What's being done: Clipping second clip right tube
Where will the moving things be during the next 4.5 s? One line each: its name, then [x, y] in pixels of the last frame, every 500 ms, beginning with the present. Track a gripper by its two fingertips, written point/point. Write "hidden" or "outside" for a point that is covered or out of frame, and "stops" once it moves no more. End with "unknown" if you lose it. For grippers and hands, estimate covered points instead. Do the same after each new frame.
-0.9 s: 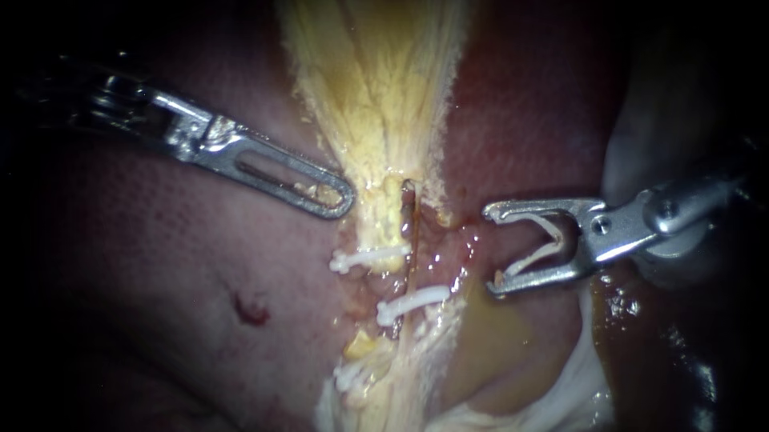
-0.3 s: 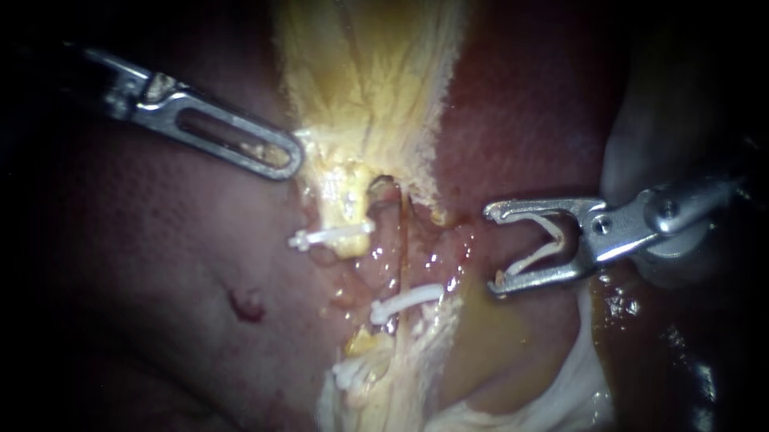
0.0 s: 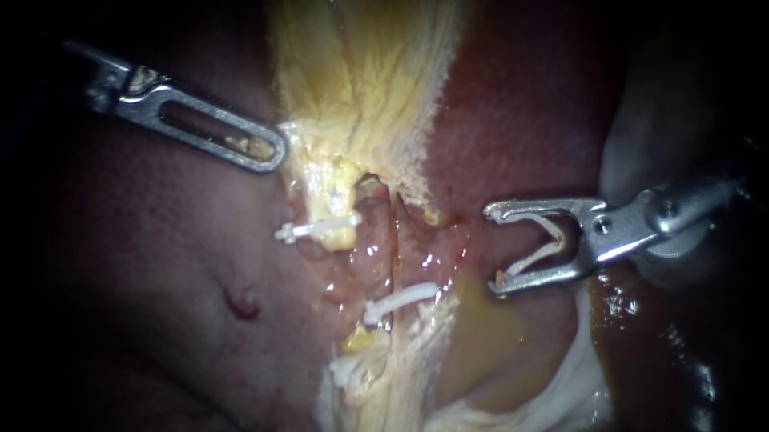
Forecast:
white surgical clip: [529, 244] [502, 257] [448, 269] [422, 277] [403, 289] [400, 308] [399, 335] [406, 331] [402, 328] [402, 324]
white surgical clip: [400, 300] [400, 300] [400, 299] [400, 299] [399, 301] [395, 311] [393, 328] [399, 328] stops
thin brownish tube: [395, 258] [395, 258] [398, 258] [398, 258] [397, 259] [398, 263] [395, 270] [401, 270] stops
right gripper: [485, 211]/[489, 289] [459, 223]/[463, 302] [410, 241]/[407, 308] [386, 250]/[382, 316] [368, 263]/[364, 327] [361, 286]/[364, 349] [352, 308]/[363, 377] [359, 311]/[371, 370] [358, 323]/[361, 353] [356, 324]/[359, 343]

